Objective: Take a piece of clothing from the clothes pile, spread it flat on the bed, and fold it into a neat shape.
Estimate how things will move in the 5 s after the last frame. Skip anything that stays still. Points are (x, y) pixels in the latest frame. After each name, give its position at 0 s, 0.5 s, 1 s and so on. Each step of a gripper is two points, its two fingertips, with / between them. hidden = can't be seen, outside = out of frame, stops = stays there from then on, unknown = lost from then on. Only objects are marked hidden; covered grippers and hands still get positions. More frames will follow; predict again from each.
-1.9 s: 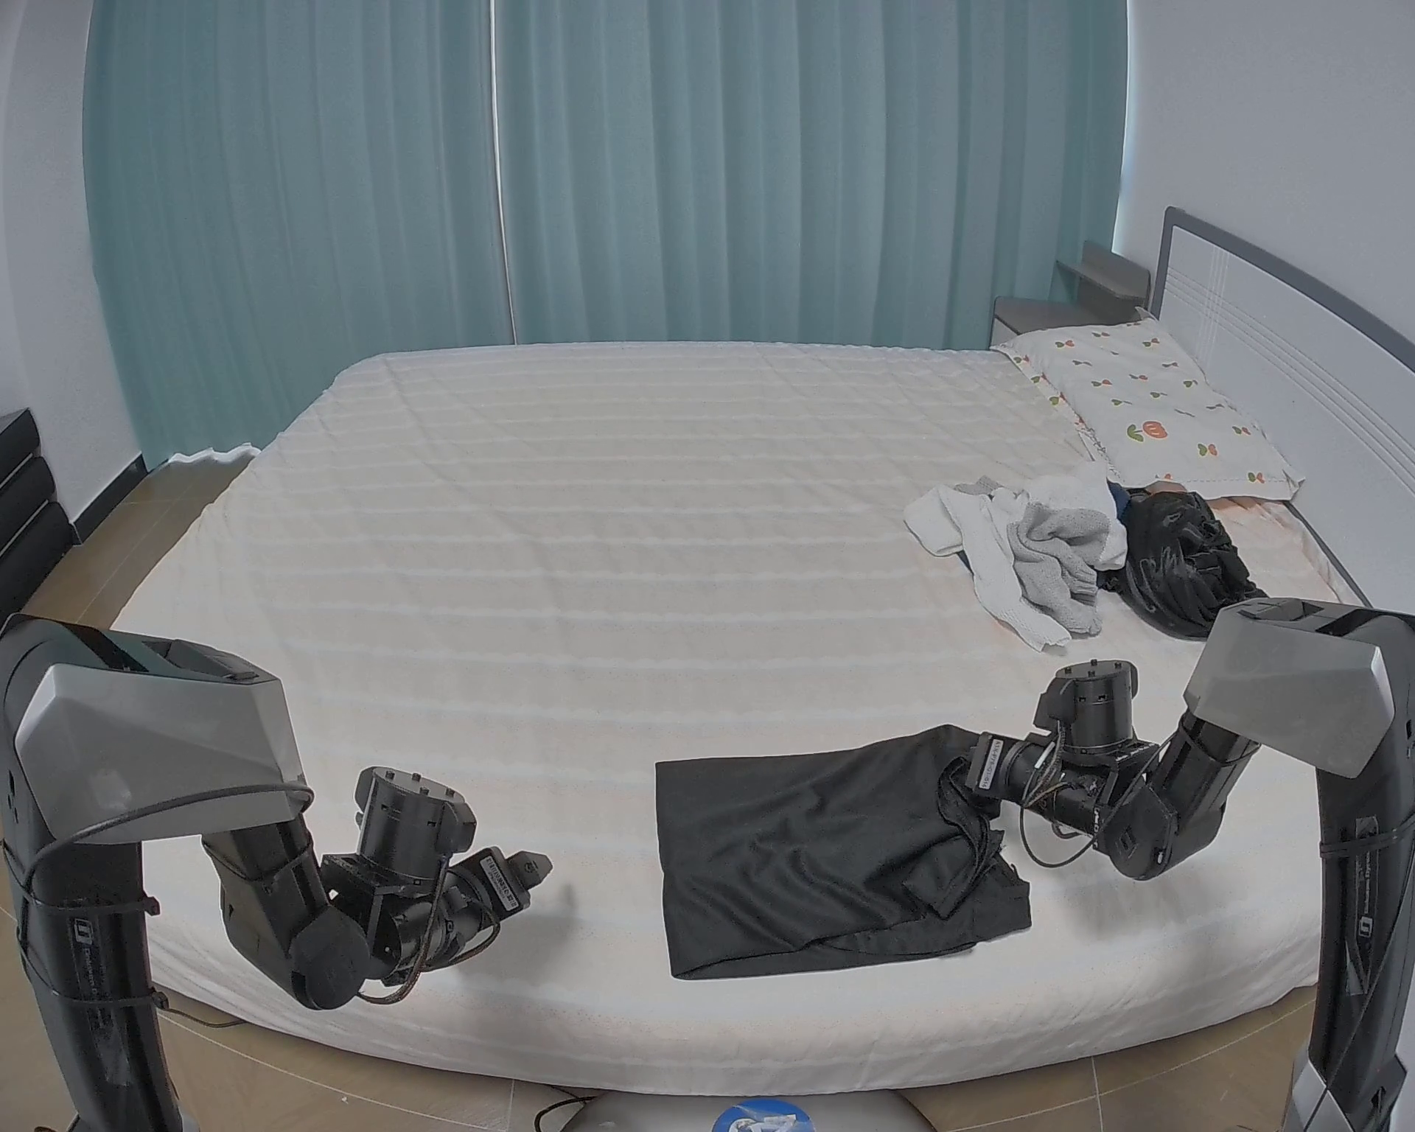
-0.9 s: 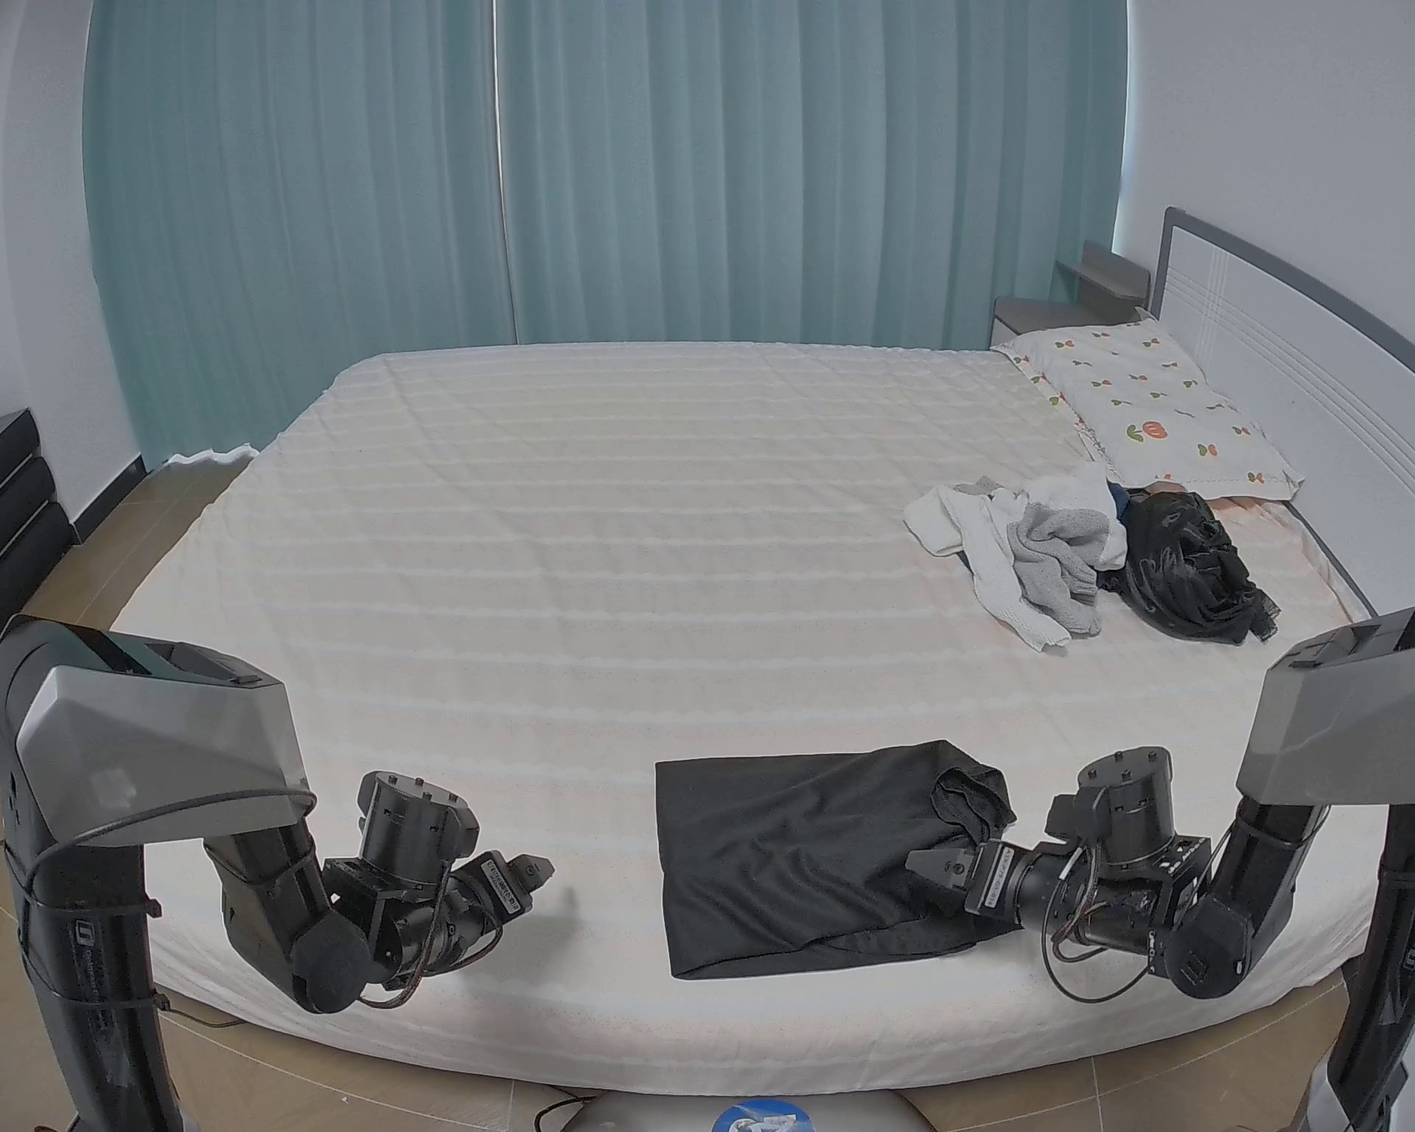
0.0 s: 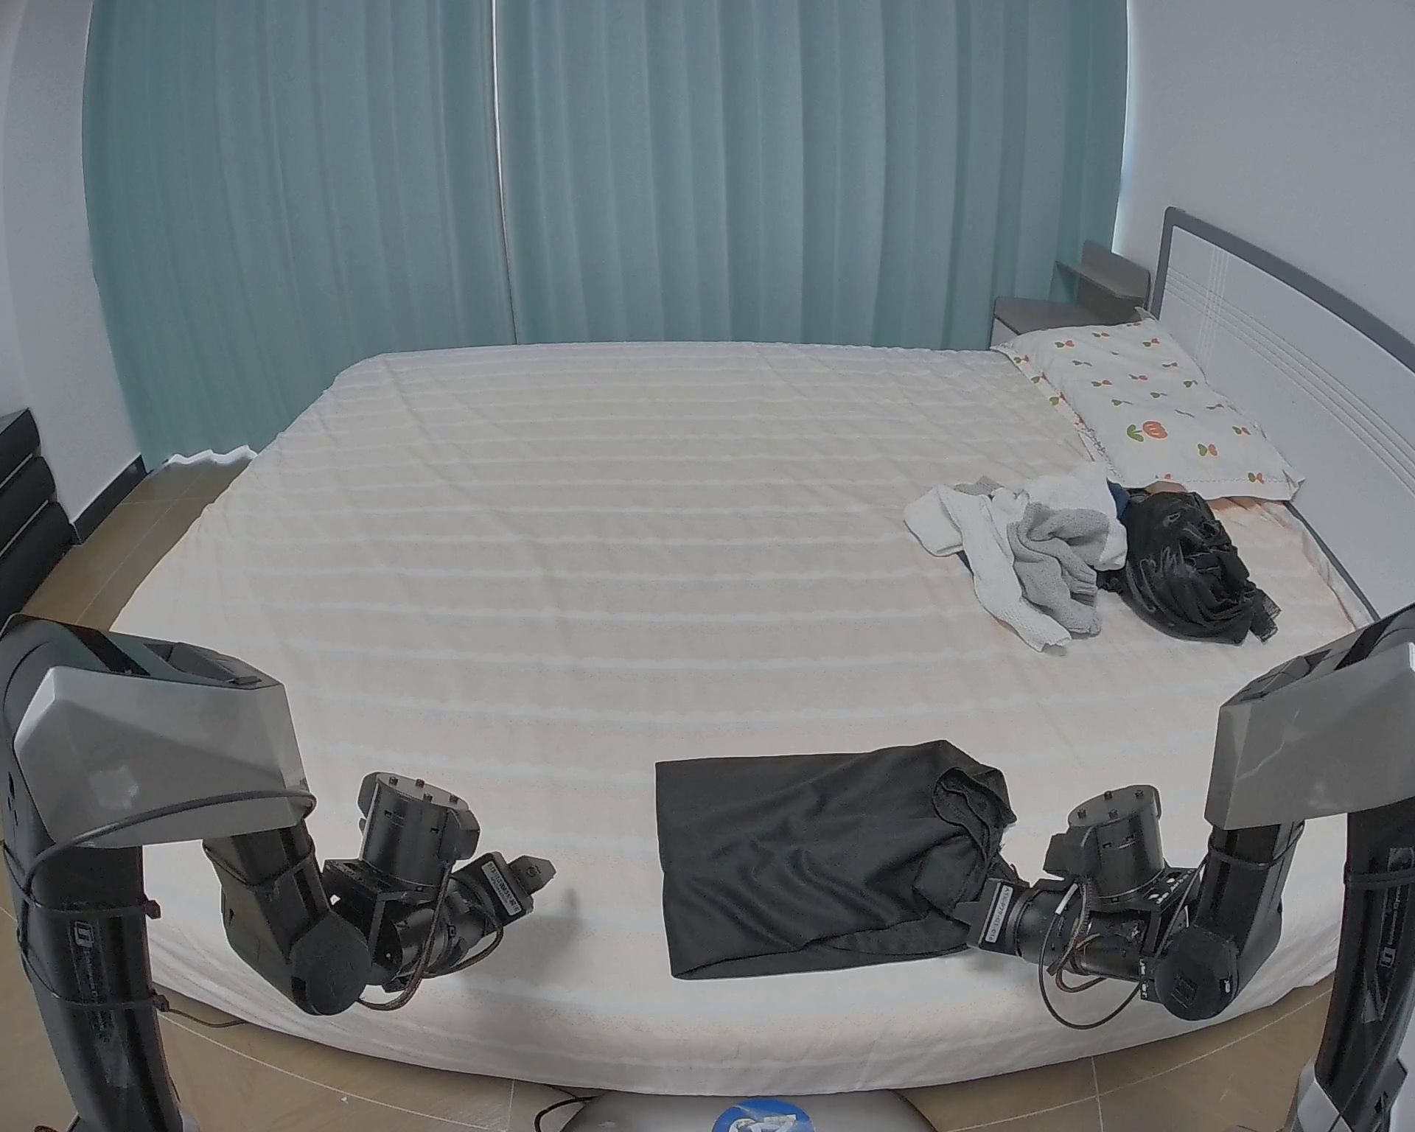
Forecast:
robot's right gripper: (963, 904)/(968, 905) (1024, 920)/(1029, 921) (1045, 923)/(1050, 923) (1015, 867)/(1088, 878) (966, 783)/(1043, 801) (967, 744)/(1040, 768) (985, 702)/(1039, 753) (981, 738)/(1005, 761) (995, 737)/(998, 740) (981, 705)/(1024, 751) (1005, 804)/(1059, 838)

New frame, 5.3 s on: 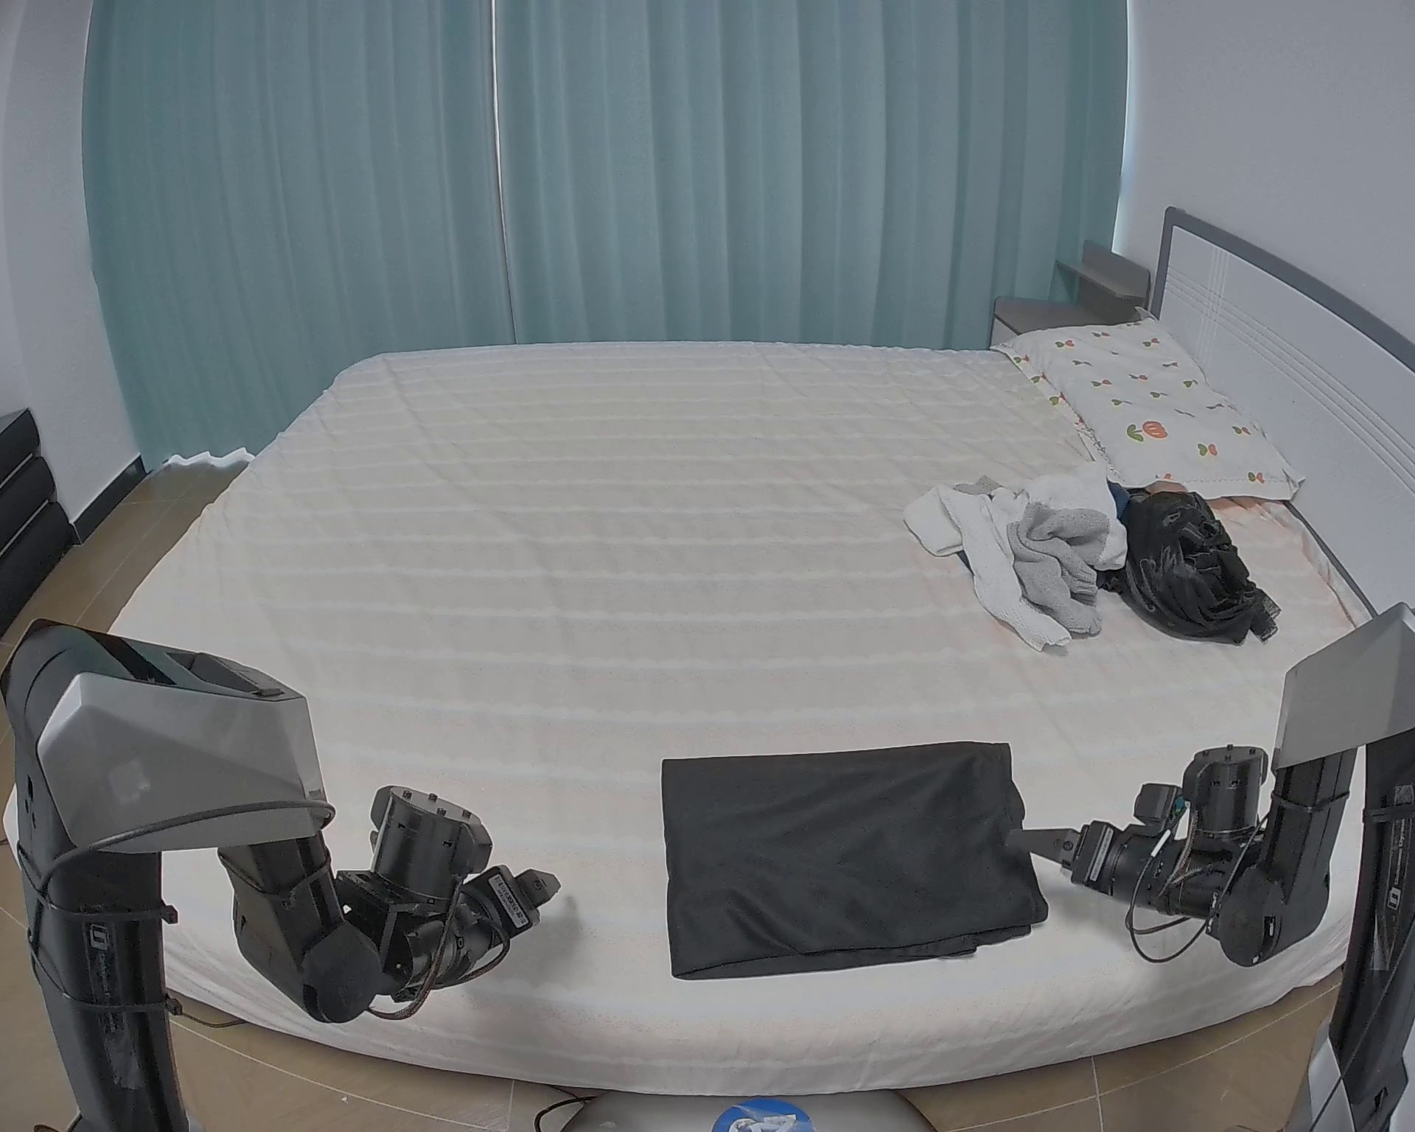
black shorts: (847, 858) (847, 858) (849, 858) (853, 865) (855, 878) (858, 891) (796, 895) (768, 902) (758, 891) (758, 866) (758, 862)
robot's left gripper: (470, 931)/(554, 883) (470, 929)/(554, 881) (470, 929)/(554, 880) (470, 928)/(554, 880) (468, 929)/(552, 880) (472, 932)/(556, 883) (486, 938)/(571, 889) (519, 907)/(611, 873) (533, 893)/(625, 860) (556, 845)/(645, 816) (572, 852)/(660, 826)
robot's right gripper: (1013, 835)/(1066, 860) (991, 881)/(1041, 897) (1026, 903)/(1030, 904) (1021, 912)/(1051, 919) (1013, 899)/(1070, 915) (1015, 894)/(1072, 910) stops

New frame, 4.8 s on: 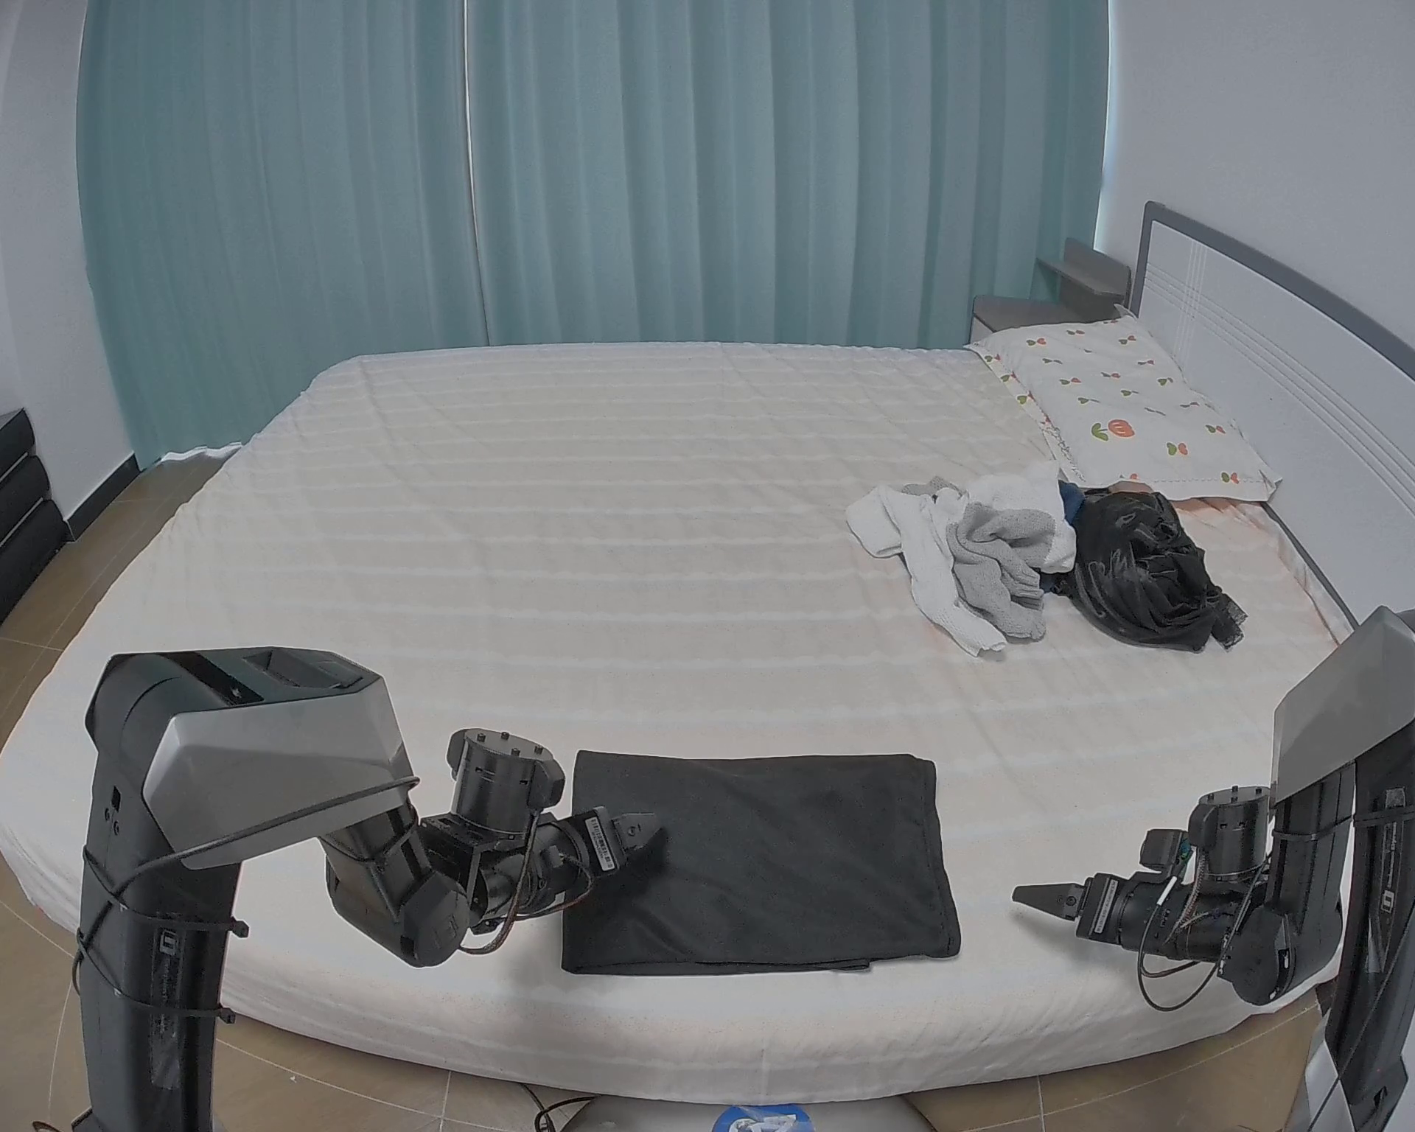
black shorts: (758, 862) (756, 862) (754, 862) (747, 861) (747, 864) (728, 870) (701, 871) (695, 875) (698, 883) (697, 885) (712, 887)
robot's left gripper: (566, 849)/(654, 822) (583, 851)/(664, 828) (612, 849)/(618, 847) (602, 852)/(608, 850) (589, 838)/(595, 836) (561, 833)/(567, 831) (534, 830)/(540, 827) (530, 845)/(536, 843) (485, 866)/(570, 832) (445, 855)/(524, 814) (441, 868)/(520, 826)
robot's right gripper: (1019, 887)/(1079, 903) (1010, 885)/(1069, 904) (1010, 885)/(1069, 903) (1010, 886)/(1069, 904) (1014, 881)/(1073, 902) (1003, 879)/(1063, 899) (993, 878)/(1053, 898) (972, 876)/(1033, 897) (957, 876)/(1019, 897) (946, 873)/(1007, 894) (944, 869)/(1006, 891)

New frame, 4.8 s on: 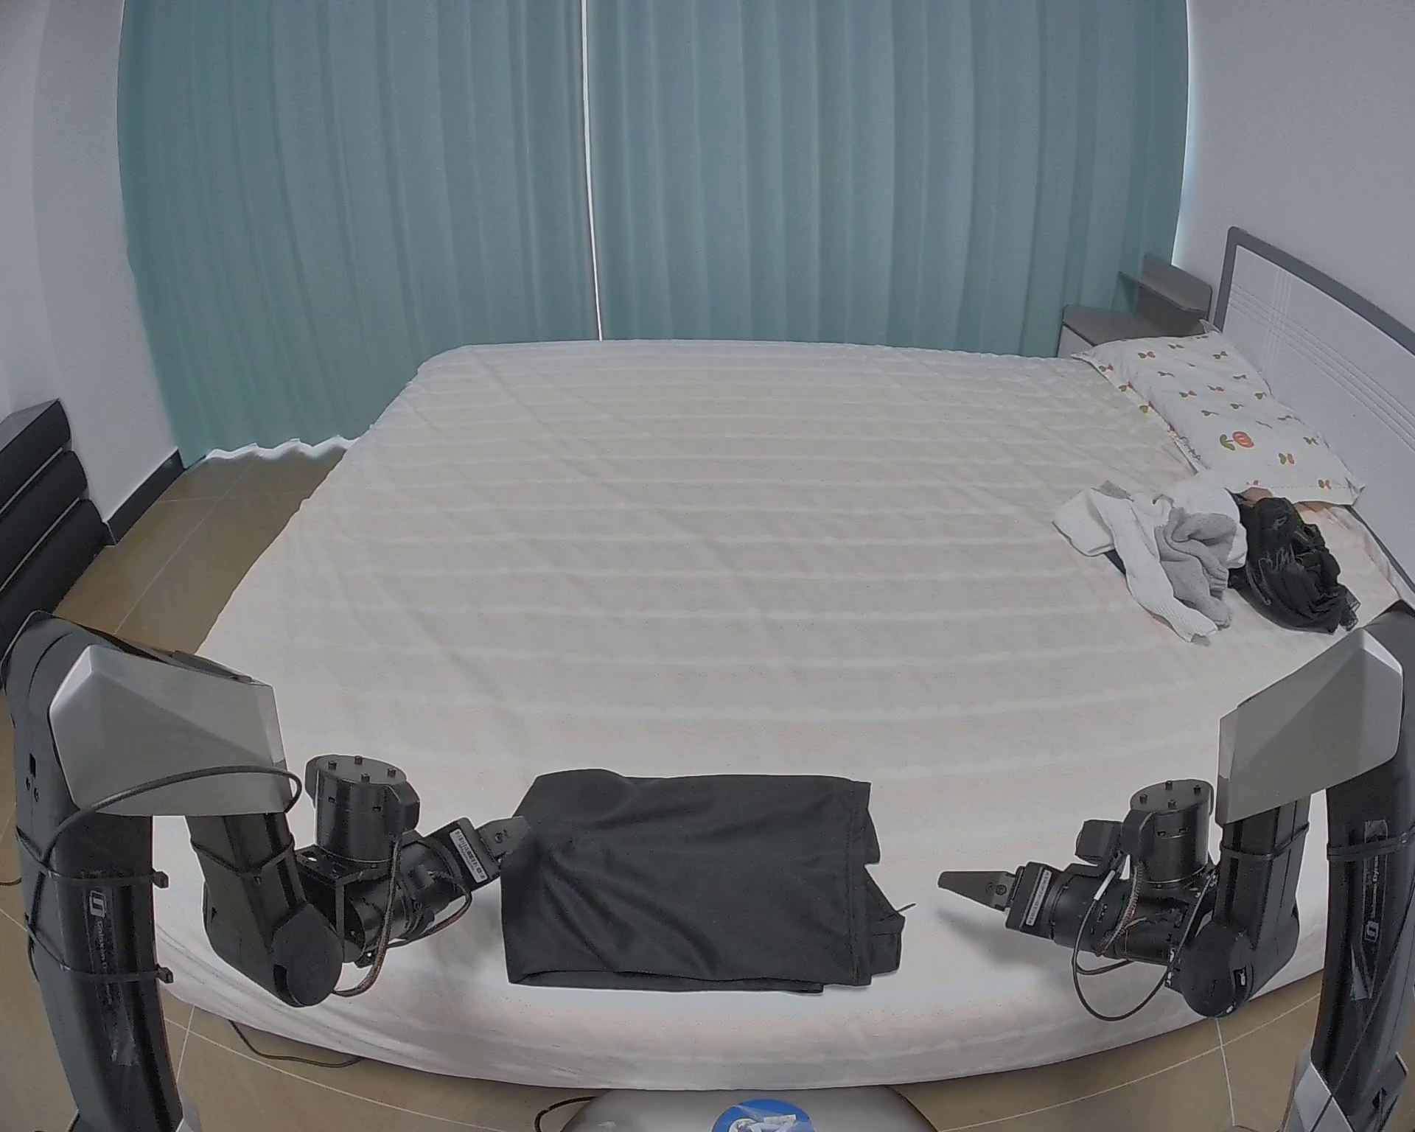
black shorts: (696, 882) (734, 893) (735, 914) (736, 936) (740, 940) (743, 935) (743, 935) (743, 935) (745, 935) stops
robot's left gripper: (441, 865)/(520, 824) (439, 870)/(516, 826) (437, 876)/(514, 832) (437, 879)/(514, 836) (437, 883)/(515, 840) (438, 886)/(515, 844) (438, 888)/(515, 845) (437, 894)/(515, 852) (437, 895)/(515, 854) (437, 896)/(515, 855) (494, 862)/(577, 820)
robot's right gripper: (945, 871)/(1007, 893) (941, 847)/(1004, 870) (886, 843)/(954, 864) (890, 831)/(905, 836) (900, 808)/(904, 809) (900, 798)/(910, 802) (915, 821)/(980, 849) (909, 958)/(979, 968) (935, 1000)/(940, 999) (943, 1021)/(960, 1019) (918, 998)/(994, 991)

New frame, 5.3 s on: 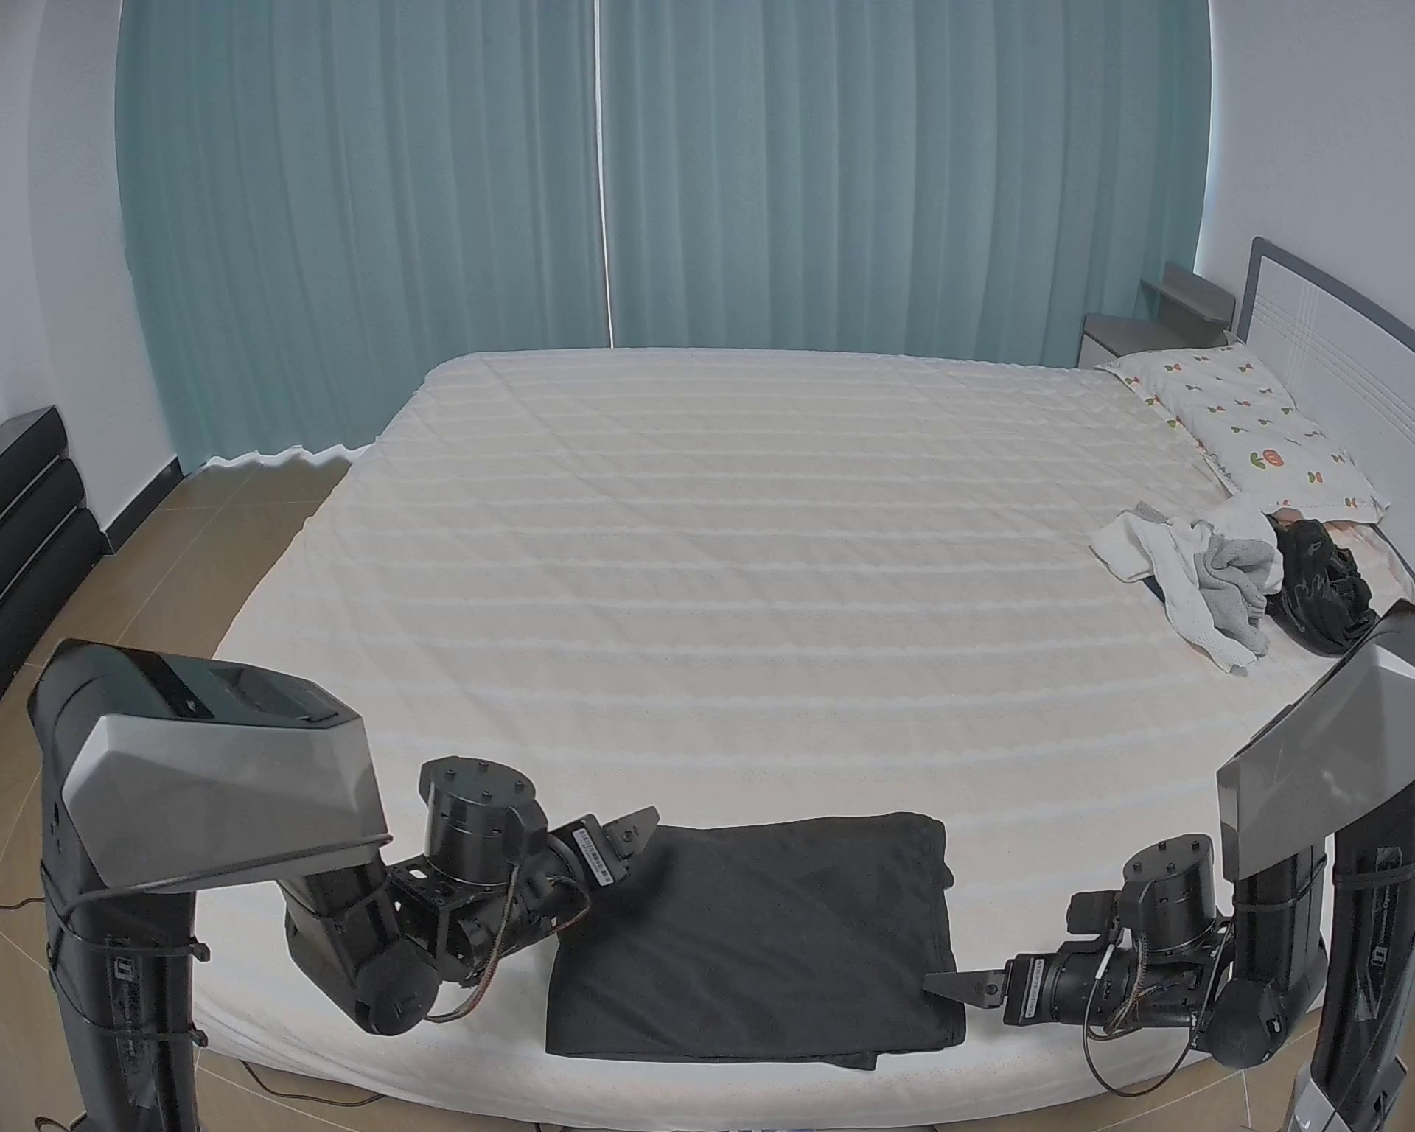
robot's left gripper: (562, 851)/(652, 814) (559, 873)/(651, 843) (516, 848)/(603, 804) (489, 846)/(568, 793) (491, 857)/(571, 806) (462, 833)/(548, 785) (344, 730)/(441, 687) (187, 752)/(286, 723) outside/(39, 720) outside outside
robot's right gripper: (934, 974)/(1008, 972) (944, 930)/(1015, 937) (904, 833)/(973, 855) (918, 825)/(923, 827) (913, 804)/(946, 821) (996, 737)/(1054, 780) (1138, 661)/(1193, 699) (1253, 747)/(1306, 751) (1374, 856)/outside (1381, 949)/outside (1390, 922)/outside

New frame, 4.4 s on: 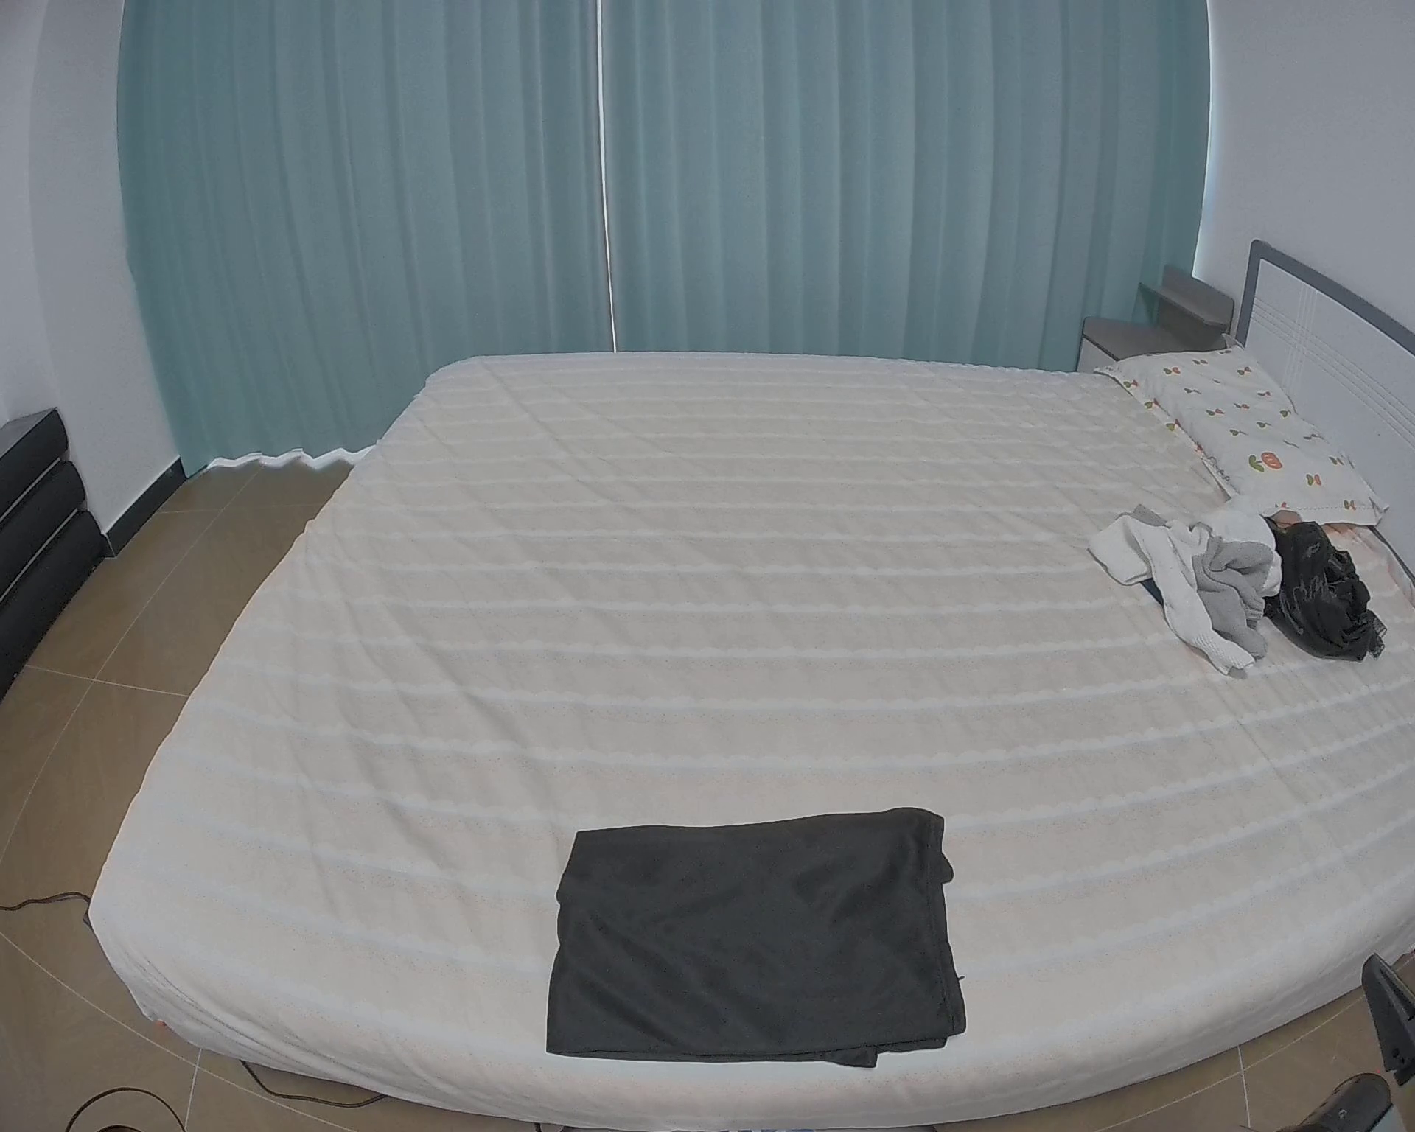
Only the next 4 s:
robot's left gripper: outside outside outside (2, 882)/(111, 938) (59, 930)/(166, 984) (68, 945)/(170, 989) stops
robot's right gripper: (1375, 952)/outside (1392, 923)/outside (1399, 911)/outside (1339, 989)/(1412, 878) (1297, 1003)/(1372, 913) (1356, 955)/outside (1321, 962)/(1401, 901) stops

